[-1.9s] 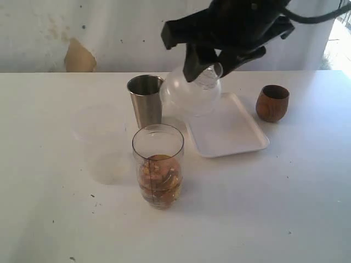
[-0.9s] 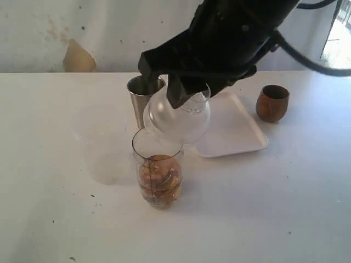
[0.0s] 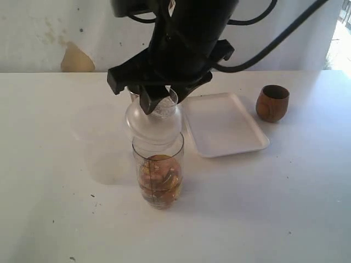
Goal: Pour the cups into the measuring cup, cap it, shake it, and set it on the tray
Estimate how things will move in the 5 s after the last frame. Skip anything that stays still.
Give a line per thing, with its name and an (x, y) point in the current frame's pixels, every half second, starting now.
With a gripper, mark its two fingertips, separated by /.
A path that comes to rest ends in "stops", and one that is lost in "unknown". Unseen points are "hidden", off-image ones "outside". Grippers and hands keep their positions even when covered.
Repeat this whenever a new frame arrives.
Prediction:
clear domed strainer lid: (155, 119) (157, 126) (159, 132) (160, 137) stops
robot's right gripper: (143, 111)/(172, 100) (163, 122)/(191, 110) (154, 121)/(181, 110) (151, 125)/(178, 114) (147, 117)/(173, 107) (144, 121)/(171, 111) (147, 123)/(173, 112) (148, 123)/(174, 112) (150, 128)/(183, 112) (152, 121)/(184, 104) (154, 84)/(154, 84)

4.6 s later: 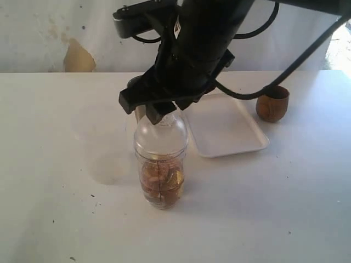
robot's right gripper: (150, 121)/(179, 106) (153, 86)/(153, 86) (154, 107)/(154, 107) (148, 112)/(148, 112) (148, 121)/(148, 121) (147, 118)/(147, 118) (147, 102)/(147, 102) (160, 120)/(160, 120) (156, 126)/(156, 126) (157, 123)/(158, 122) (137, 114)/(167, 93)

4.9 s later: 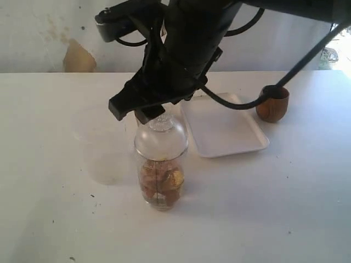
clear domed strainer lid: (161, 138) (159, 138) (159, 138) (159, 138) (159, 138) (159, 138) (158, 137) (156, 136) (155, 135) (159, 84) (181, 41)
clear measuring shaker cup: (161, 172) (160, 172) (160, 172) (160, 172) (160, 172) (160, 172) (159, 172) (159, 171) (157, 170) (159, 132) (178, 101)
robot's right gripper: (141, 122)/(170, 103) (112, 29)/(153, 9) (106, 55)/(170, 13) (153, 167)/(204, 123) (153, 187)/(199, 150) (140, 190)/(183, 156) (127, 181)/(169, 149) (126, 180)/(168, 149) (129, 177)/(165, 151) (157, 96)/(204, 82) (149, 111)/(194, 85)

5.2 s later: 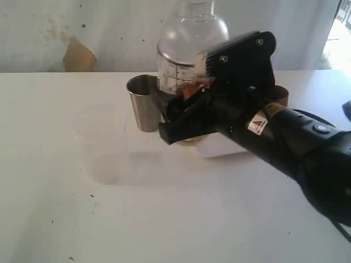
clear domed strainer lid: (193, 34) (172, 50) (205, 37) (185, 11) (185, 9) (194, 8) (160, 42) (131, 63) (124, 68) (128, 75) (119, 78)
clear measuring shaker cup: (189, 96) (178, 116) (200, 101) (180, 79) (180, 78) (185, 77) (176, 93) (172, 87) (178, 73) (181, 73) (171, 69)
robot's right gripper: (147, 100)/(194, 77) (156, 104)/(202, 86) (156, 99)/(203, 82) (148, 72)/(198, 59) (137, 73)/(187, 61) (151, 66)/(199, 63) (144, 96)/(184, 73) (152, 102)/(171, 63) (160, 89)/(167, 46) (171, 92)/(175, 52) (159, 84)/(155, 44)

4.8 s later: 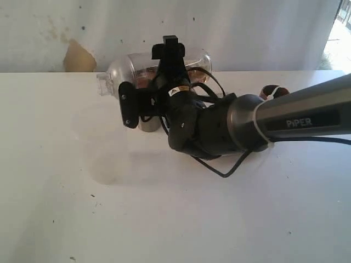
clear domed strainer lid: (119, 78) (118, 77) (116, 77) (118, 79) (118, 81) (115, 83) (114, 84) (112, 84) (112, 83) (112, 84) (112, 76)
clear measuring shaker cup: (171, 71) (170, 66) (166, 59) (164, 55) (162, 51) (156, 49) (154, 48) (152, 48) (152, 46) (152, 47) (152, 40)
robot's right gripper: (162, 86)/(160, 46) (160, 82)/(156, 42) (160, 75)/(150, 36) (159, 69)/(146, 32) (158, 66)/(142, 30) (152, 64)/(132, 31) (150, 63)/(130, 30) (148, 62)/(127, 30) (148, 60)/(127, 28) (148, 62)/(127, 29) (146, 54)/(126, 20)

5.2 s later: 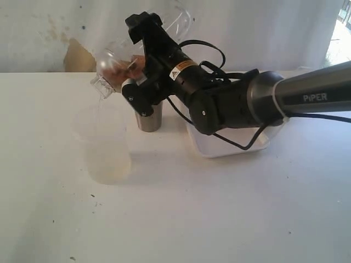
clear domed strainer lid: (112, 73) (110, 81) (109, 81) (106, 83) (105, 79) (121, 81) (118, 78) (113, 85) (108, 90) stops
clear measuring shaker cup: (152, 38) (146, 40) (144, 38) (138, 39) (137, 35) (151, 37) (148, 33) (138, 37) (131, 40) (128, 38) (127, 37)
robot's right gripper: (149, 53)/(129, 19) (144, 52)/(120, 21) (142, 51)/(117, 20) (137, 50)/(110, 22) (136, 47)/(109, 19) (149, 50)/(123, 23) (147, 47)/(119, 20) (136, 52)/(106, 28) (132, 53)/(99, 31) (131, 50)/(98, 29) (130, 50)/(98, 28)

